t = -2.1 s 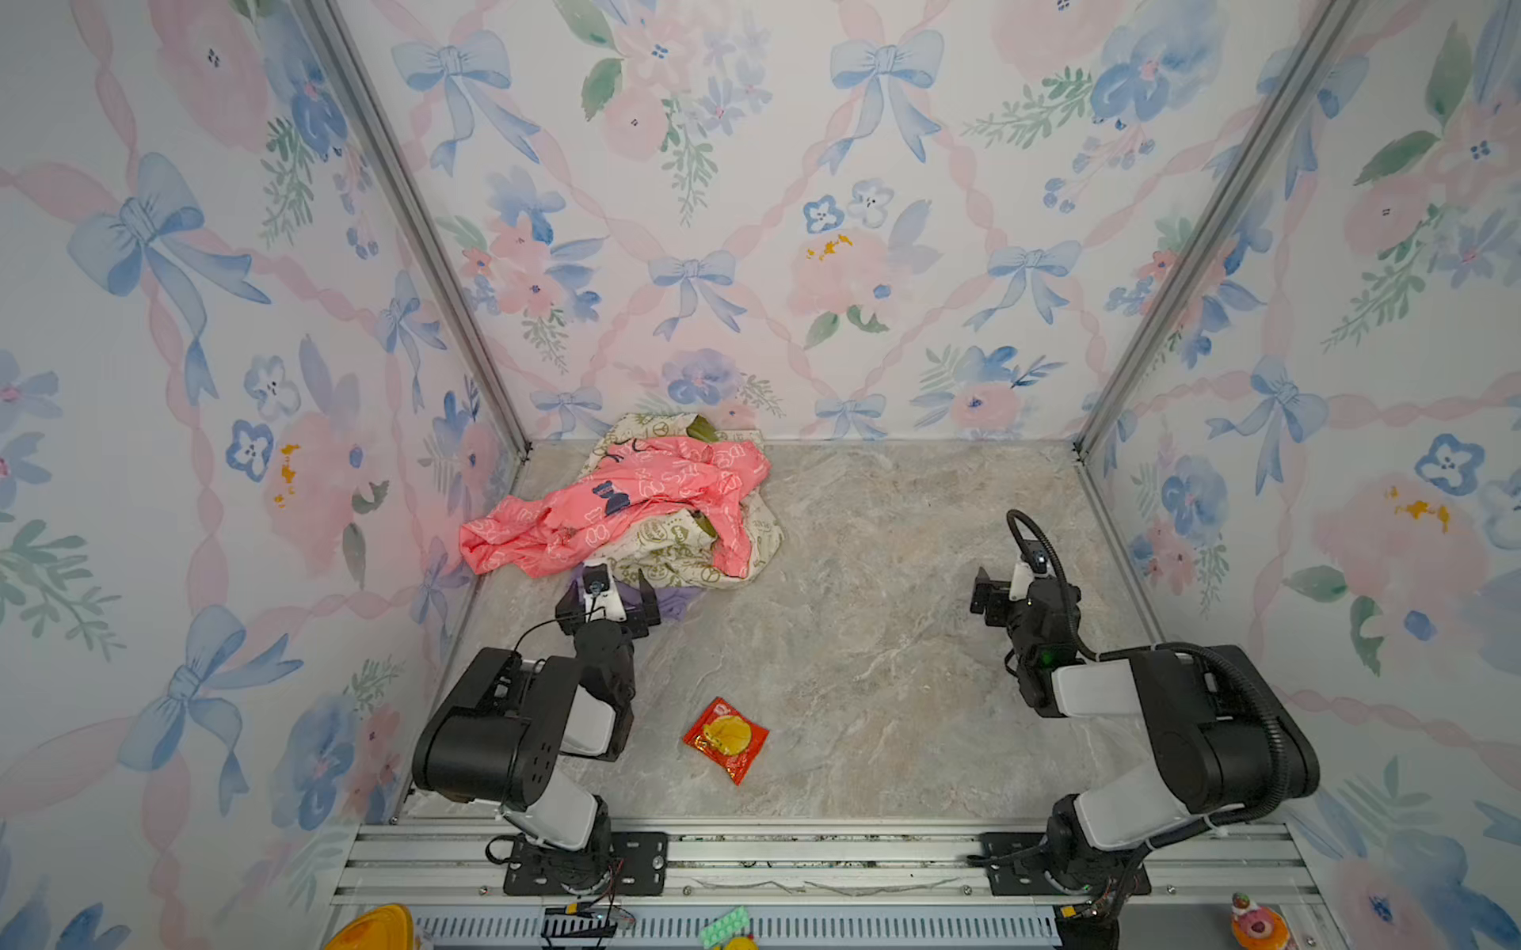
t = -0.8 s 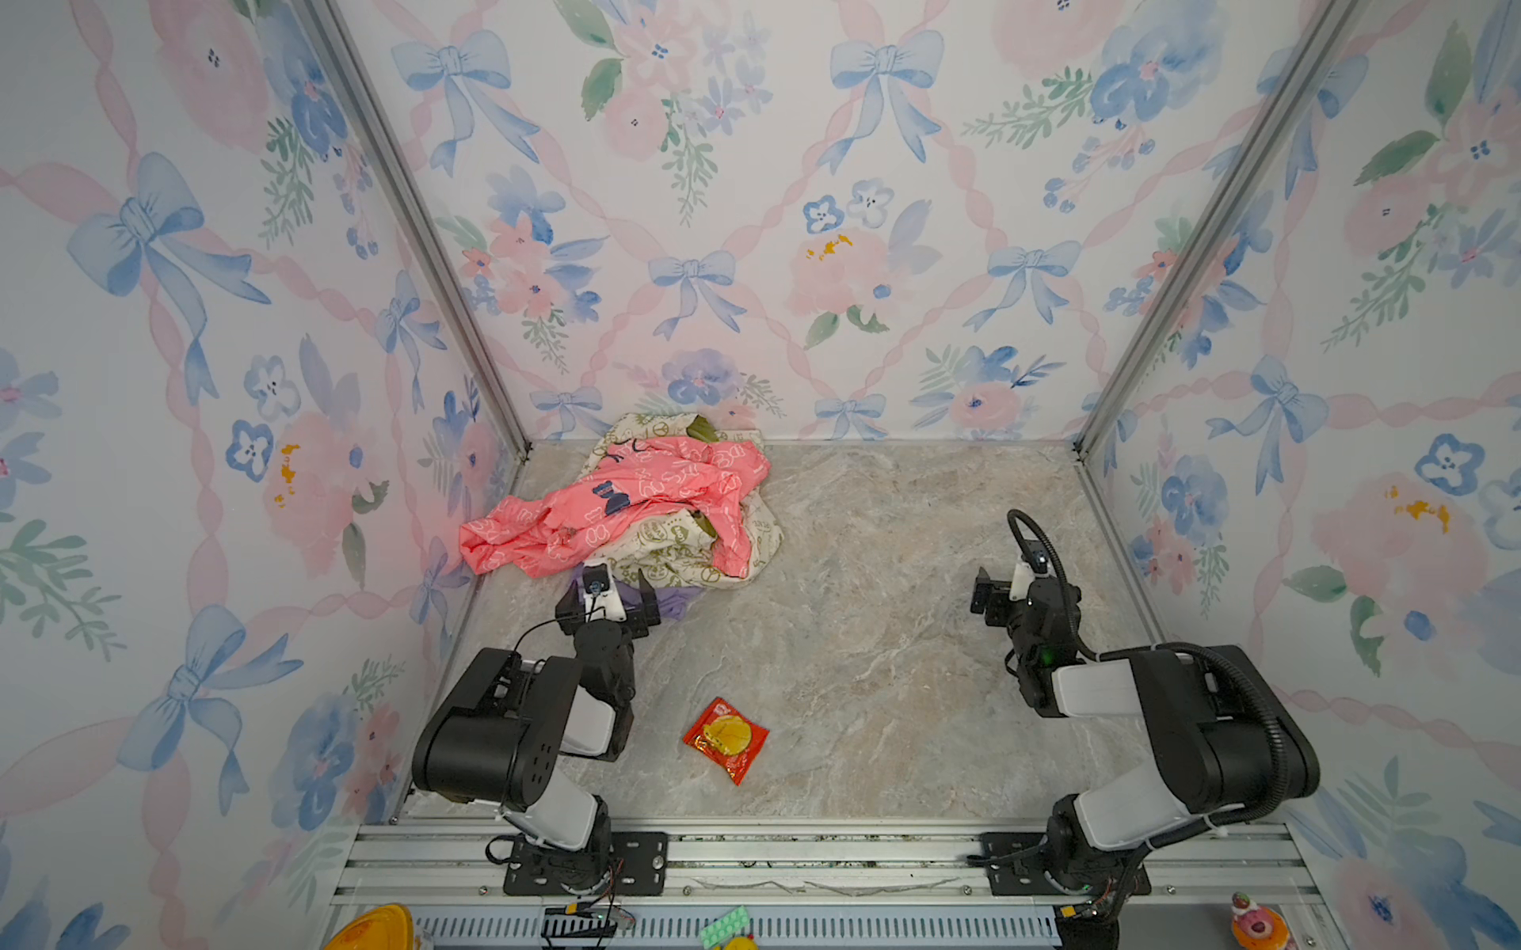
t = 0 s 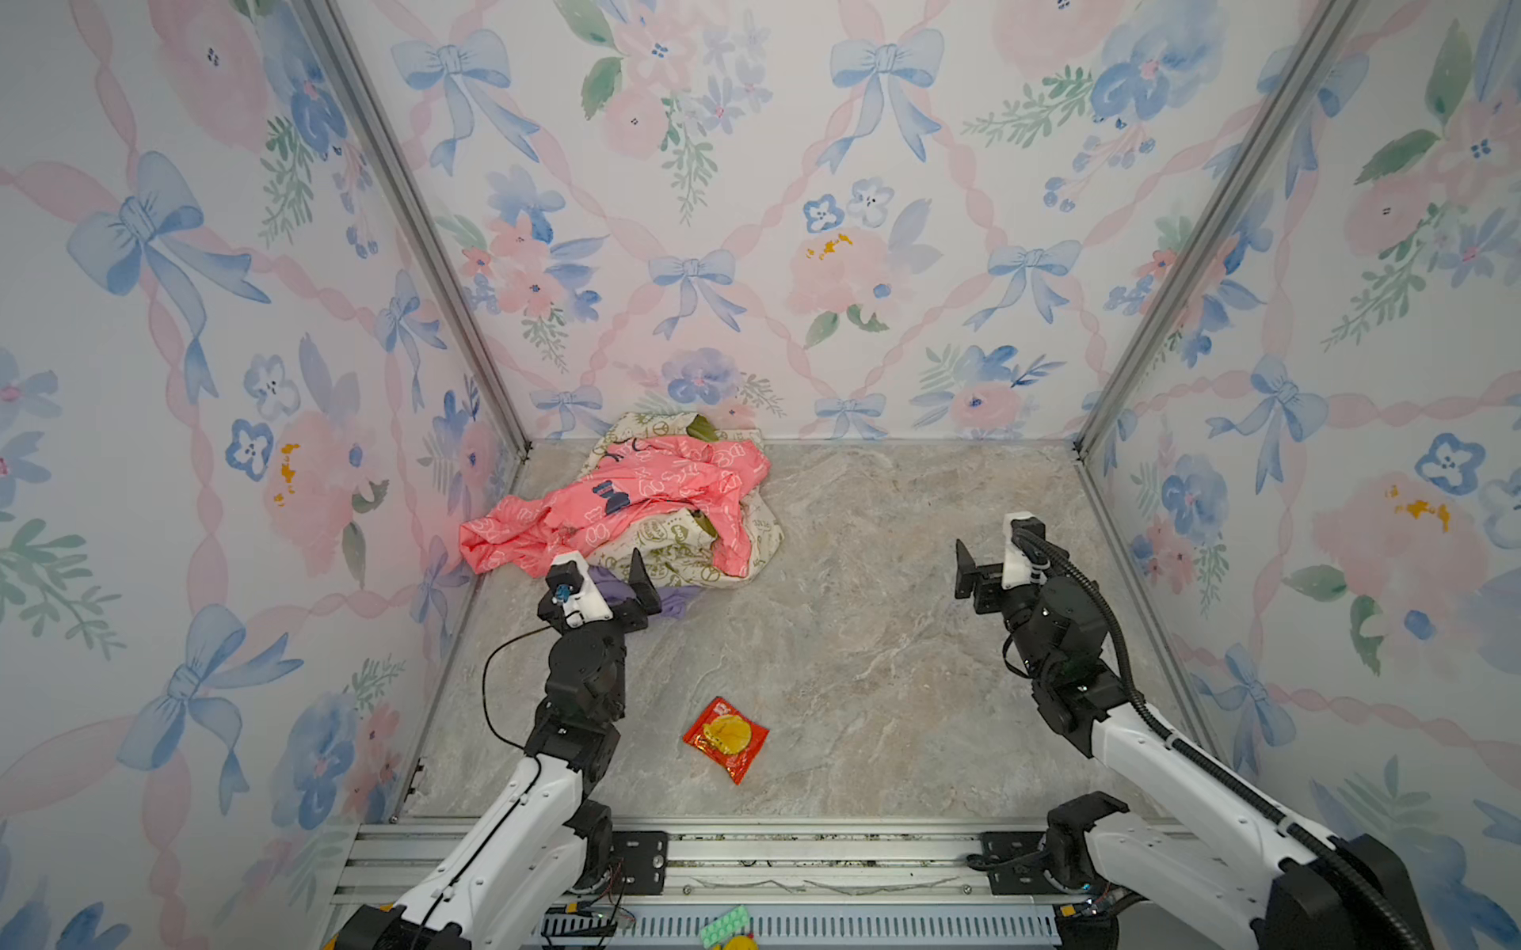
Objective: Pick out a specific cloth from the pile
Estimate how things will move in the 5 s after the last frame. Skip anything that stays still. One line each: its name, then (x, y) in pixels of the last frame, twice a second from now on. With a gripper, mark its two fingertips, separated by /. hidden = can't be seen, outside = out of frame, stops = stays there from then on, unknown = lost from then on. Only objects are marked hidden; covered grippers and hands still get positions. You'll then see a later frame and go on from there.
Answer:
purple cloth: (635, 591) (635, 591) (635, 591) (635, 591) (635, 591) (638, 594) (644, 599) (655, 601) (672, 582) (680, 561) (690, 538)
left gripper: (561, 560)/(637, 549) (586, 583)/(657, 581) (606, 589)/(669, 587) (622, 585)/(672, 583) (636, 583)/(671, 580) (645, 560)/(668, 559) (649, 525)/(664, 524) (647, 496)/(659, 496) (638, 467)/(650, 467) (644, 438)/(656, 438) (659, 409)/(671, 409)
right gripper: (958, 539)/(1029, 534) (906, 570)/(971, 556) (881, 589)/(943, 568) stops

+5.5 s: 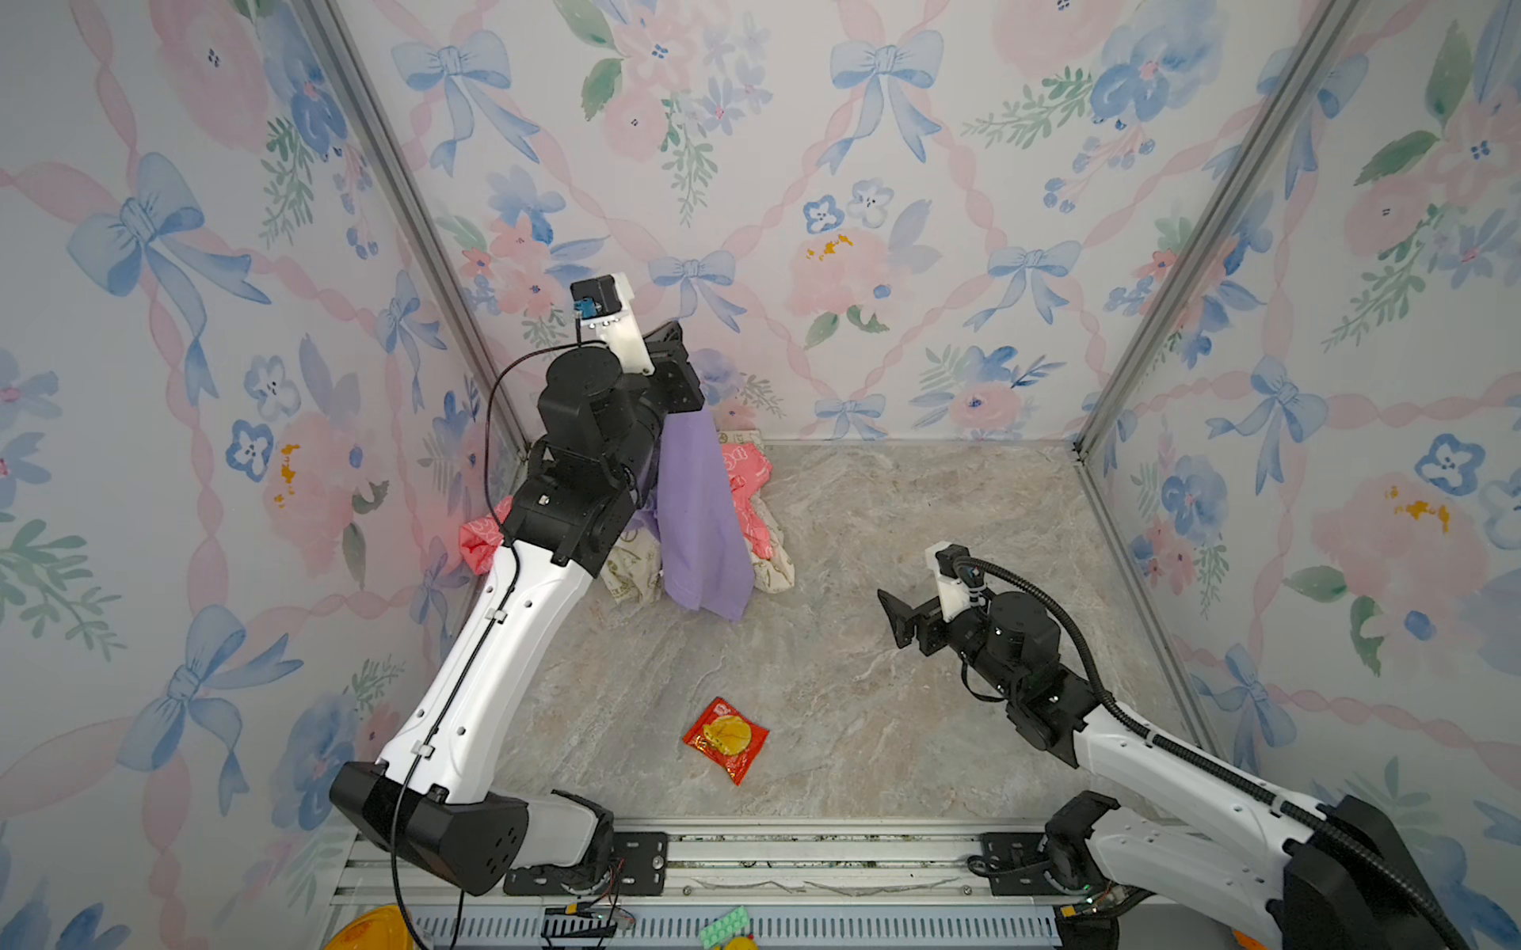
purple cloth: (699, 515) (759, 509) (829, 526) (859, 554) (863, 568) (857, 565) (851, 565) stops
left gripper: (675, 380)/(687, 380) (774, 368)/(786, 368) (886, 404)/(897, 405) (938, 473)/(950, 474) (936, 511)/(955, 508) (807, 523)/(859, 532) (691, 563)/(761, 584) (649, 592)/(725, 614) stops
right gripper: (877, 589)/(939, 568) (902, 577)/(966, 561) (951, 564)/(1019, 559) (989, 564)/(1058, 566) (1001, 568)/(1069, 572) (965, 576)/(1025, 578) (913, 570)/(960, 570) (885, 572)/(918, 559) (879, 570)/(900, 560) (896, 558)/(910, 551) (928, 542)/(938, 535)

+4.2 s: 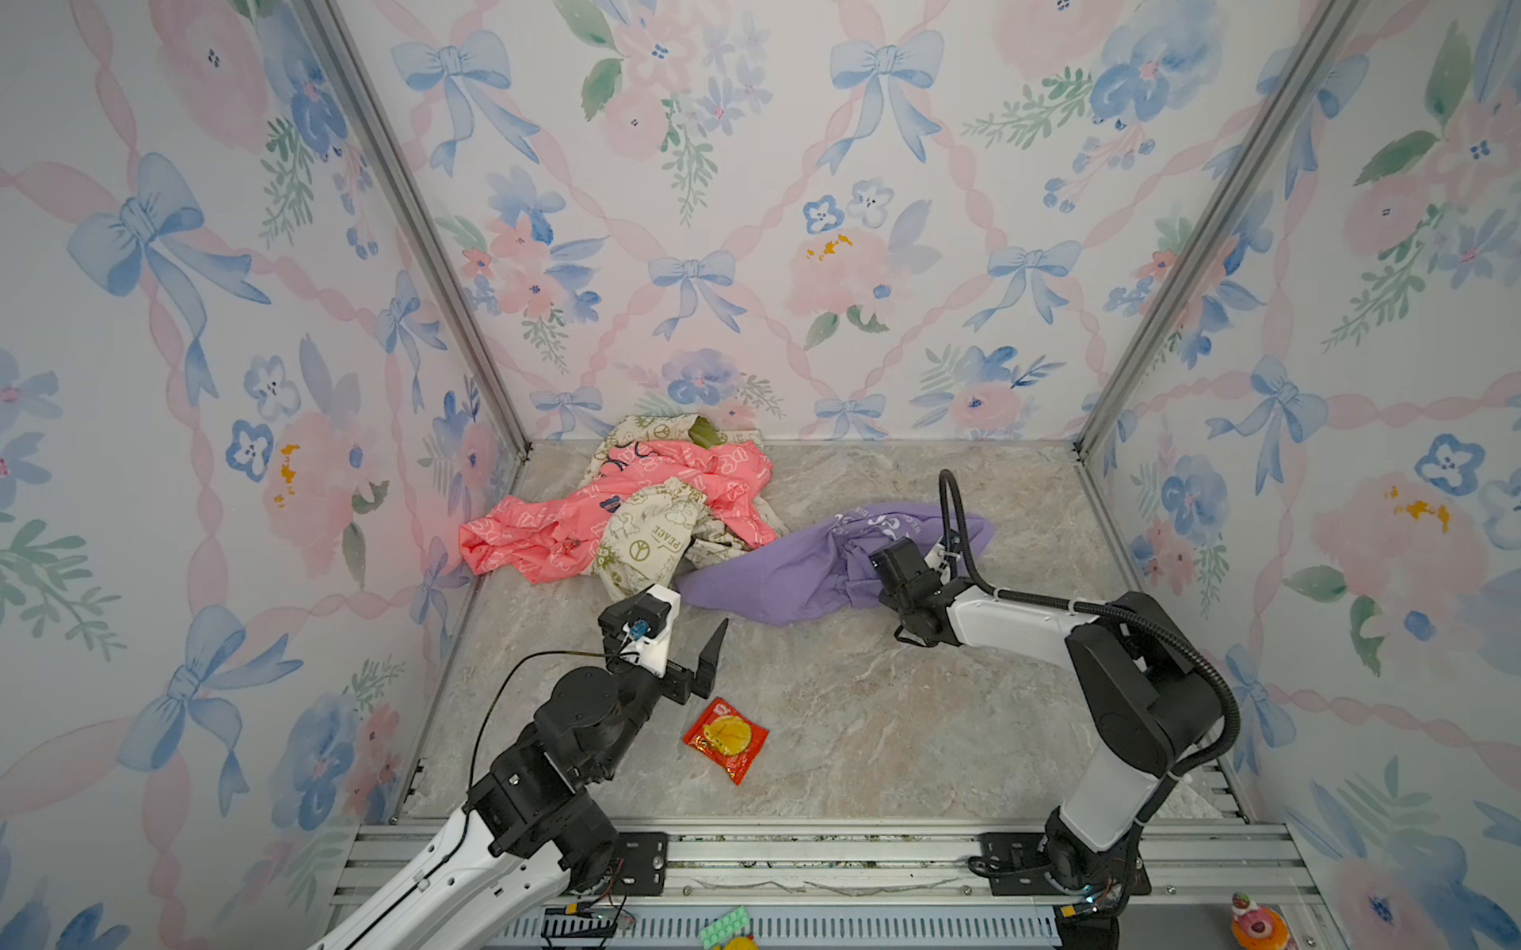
purple cloth: (851, 565) (846, 564) (853, 558) (920, 535) (1015, 519) (997, 494) (967, 509) (972, 531) (979, 552) stops
left gripper: (651, 596)/(727, 617) (651, 596)/(726, 617) (651, 596)/(725, 617) (651, 596)/(725, 617) (651, 594)/(725, 615) (651, 594)/(725, 615) (651, 594)/(725, 615) (649, 594)/(723, 614) (647, 594)/(720, 613) (638, 594)/(714, 611) (633, 575)/(709, 578)
right gripper: (877, 568)/(894, 560) (909, 552)/(921, 545) (953, 523)/(963, 515) (1038, 446)/(1050, 435) (1063, 387)/(1077, 375) (1012, 359)/(1026, 347) (996, 420)/(1008, 410) (1019, 491)/(1042, 474) (1044, 561)/(1079, 537) (1017, 536)/(1072, 535) (1025, 552)/(1090, 557)

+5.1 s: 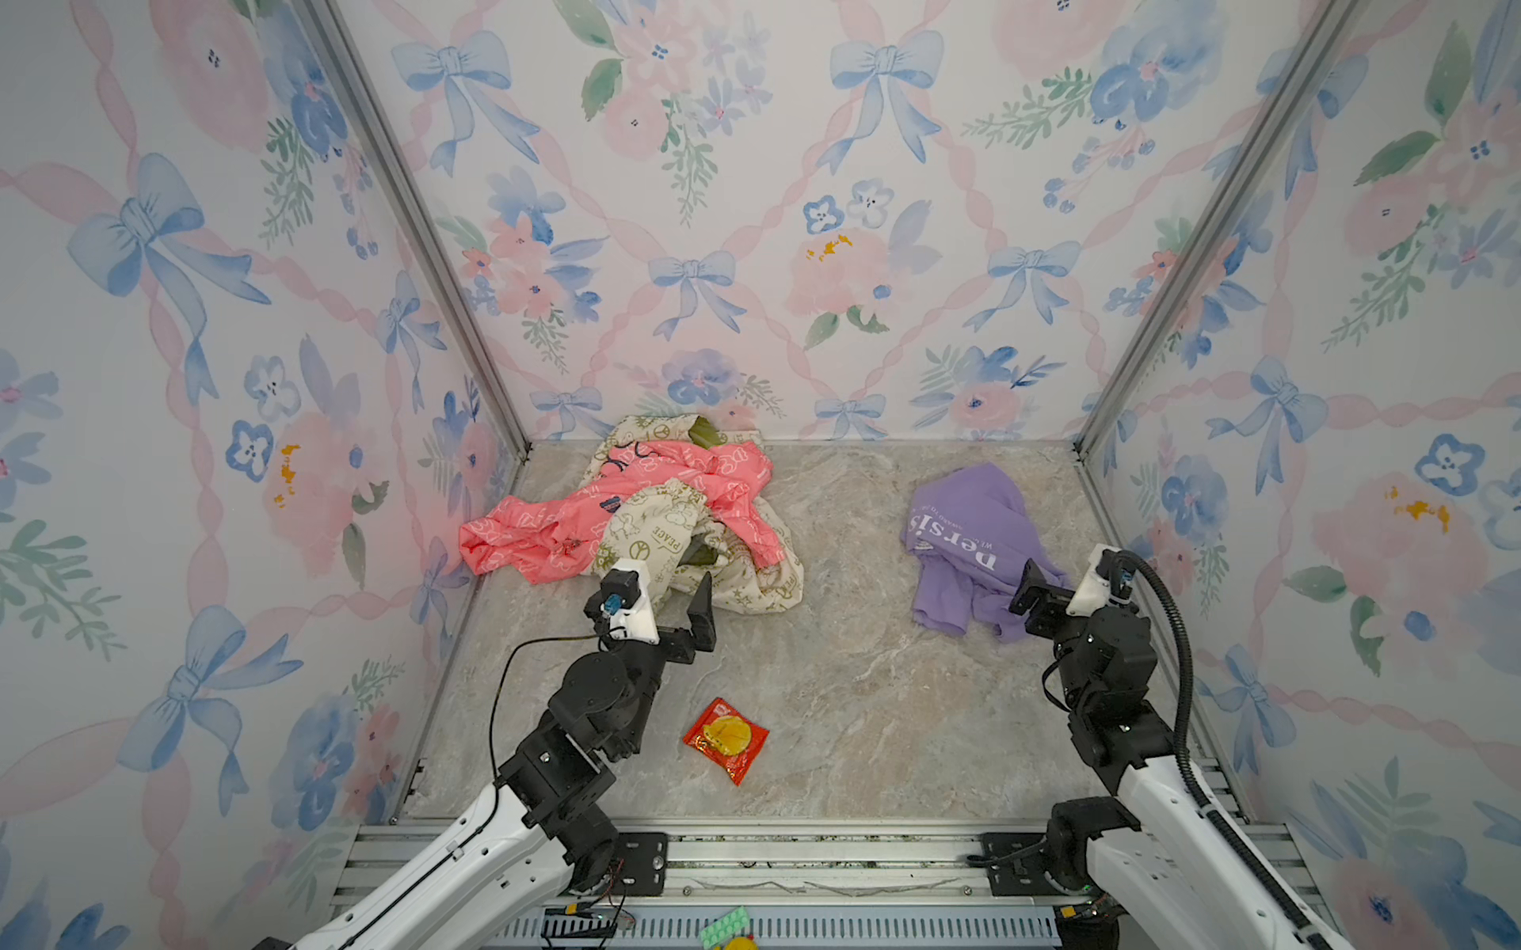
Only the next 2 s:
left gripper: (632, 570)/(708, 570) (591, 574)/(659, 568) (575, 577)/(643, 571) stops
right gripper: (1029, 558)/(1096, 563) (1005, 578)/(1068, 577) (980, 584)/(1045, 579) (974, 575)/(1041, 572) (974, 572)/(1041, 570)

